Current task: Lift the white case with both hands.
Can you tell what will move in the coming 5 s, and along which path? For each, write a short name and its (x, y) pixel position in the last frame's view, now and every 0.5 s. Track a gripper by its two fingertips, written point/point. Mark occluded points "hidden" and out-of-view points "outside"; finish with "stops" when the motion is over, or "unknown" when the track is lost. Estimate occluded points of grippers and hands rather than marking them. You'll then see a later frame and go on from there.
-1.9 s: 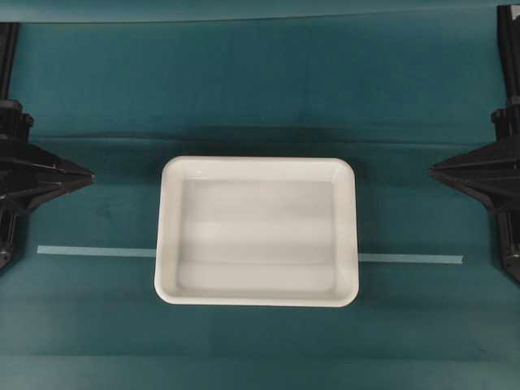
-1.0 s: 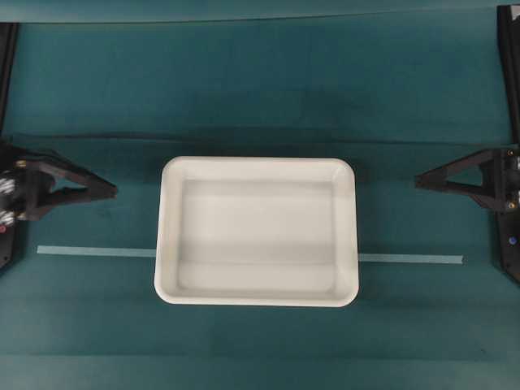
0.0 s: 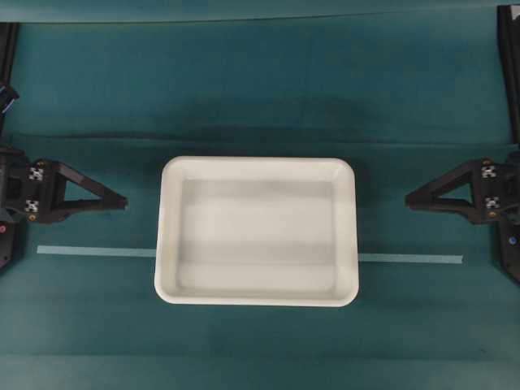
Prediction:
white rectangular case: (257, 231) (257, 231) (257, 231) (257, 231) (257, 231) (257, 231) (257, 231) (257, 231) (259, 229) (260, 227) (267, 215)
robot's left gripper: (136, 206)/(134, 208) (136, 216)/(148, 218) (140, 215)/(152, 216) (153, 221)/(169, 224) (166, 223)/(184, 226) (172, 224)/(190, 226) (172, 225)/(189, 228) (172, 229)/(175, 229) (172, 227)/(174, 227) (175, 223)/(178, 223) (174, 212)/(177, 212)
robot's right gripper: (403, 196)/(407, 201) (393, 201)/(405, 211) (384, 205)/(396, 215) (369, 212)/(386, 222) (351, 213)/(371, 222) (329, 214)/(351, 222) (334, 220)/(349, 226) (341, 225)/(347, 227) (344, 222)/(349, 224) (347, 219)/(352, 222) (363, 203)/(366, 207)

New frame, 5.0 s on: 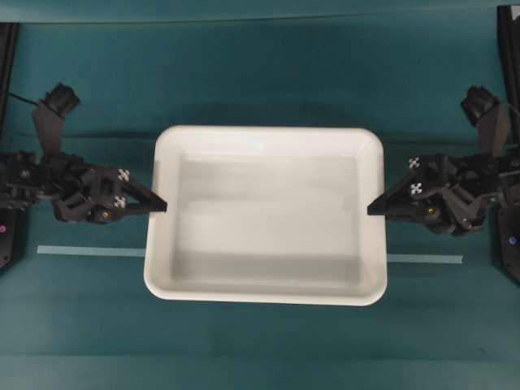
white rectangular case: (267, 214) (264, 204) (272, 197) (283, 163) (287, 142) (288, 137) (286, 153) (278, 184) (271, 206) (261, 217) (261, 226)
robot's left gripper: (174, 210)/(176, 210) (166, 199)/(169, 198) (164, 187)/(166, 186) (158, 159)/(159, 157) (150, 138)/(150, 136) (148, 133)/(148, 131) (155, 148)/(156, 146) (171, 186)/(173, 185) (169, 204)/(172, 204) (159, 217)/(162, 217) (161, 225)/(164, 225)
robot's right gripper: (363, 202)/(367, 206) (366, 193)/(370, 197) (388, 181)/(390, 186) (415, 149)/(415, 154) (432, 124)/(431, 131) (439, 120)/(438, 127) (426, 131)/(426, 138) (384, 187)/(387, 190) (373, 200)/(377, 202) (358, 212)/(363, 213) (354, 222)/(359, 223)

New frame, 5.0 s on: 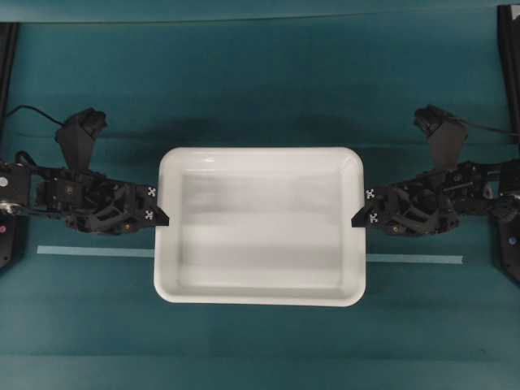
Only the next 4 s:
robot's left gripper: (161, 225)/(164, 225) (163, 228)/(166, 228) (162, 229)/(165, 229) (164, 229)/(167, 229) (143, 230)/(180, 229) (149, 226)/(183, 226) (149, 201)/(171, 213) (131, 170)/(134, 204) (88, 134)/(74, 187)
robot's right gripper: (354, 222)/(359, 223) (354, 226)/(360, 226) (352, 229)/(358, 230) (350, 229)/(359, 230) (342, 227)/(376, 234) (350, 220)/(381, 224) (369, 187)/(392, 177) (422, 162)/(429, 132) (504, 147)/(498, 82)

